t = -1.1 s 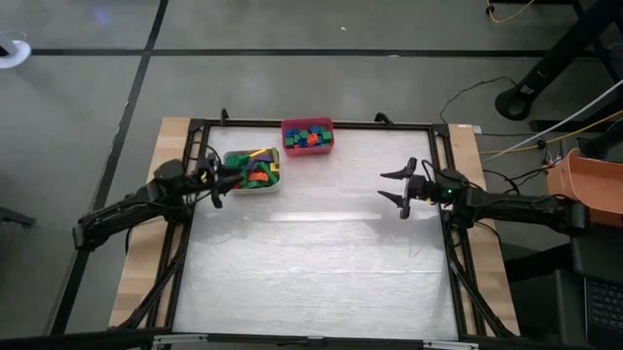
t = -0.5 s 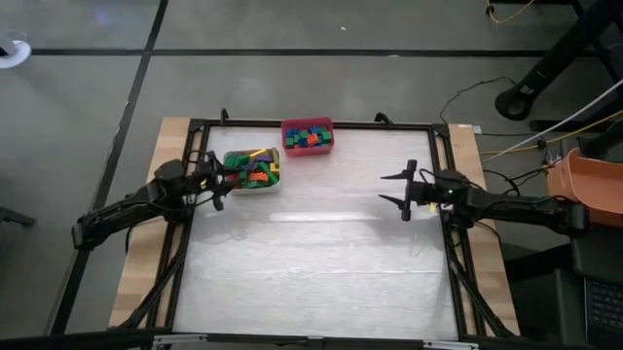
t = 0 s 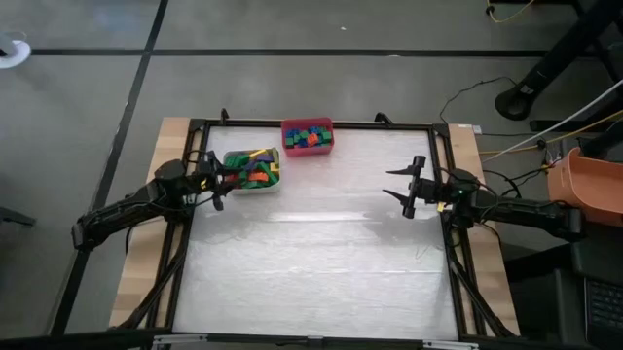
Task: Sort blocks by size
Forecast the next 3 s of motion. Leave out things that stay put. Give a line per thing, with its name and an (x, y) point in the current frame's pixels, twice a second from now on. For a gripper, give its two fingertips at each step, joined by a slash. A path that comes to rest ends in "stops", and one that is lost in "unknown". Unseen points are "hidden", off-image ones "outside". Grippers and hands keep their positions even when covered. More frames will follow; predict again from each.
robot's right gripper: (382, 191)/(385, 174) (383, 191)/(386, 174) (385, 196)/(387, 180) (383, 202)/(384, 186) (385, 199)/(386, 183) (389, 195)/(392, 179) (389, 195)/(392, 179)

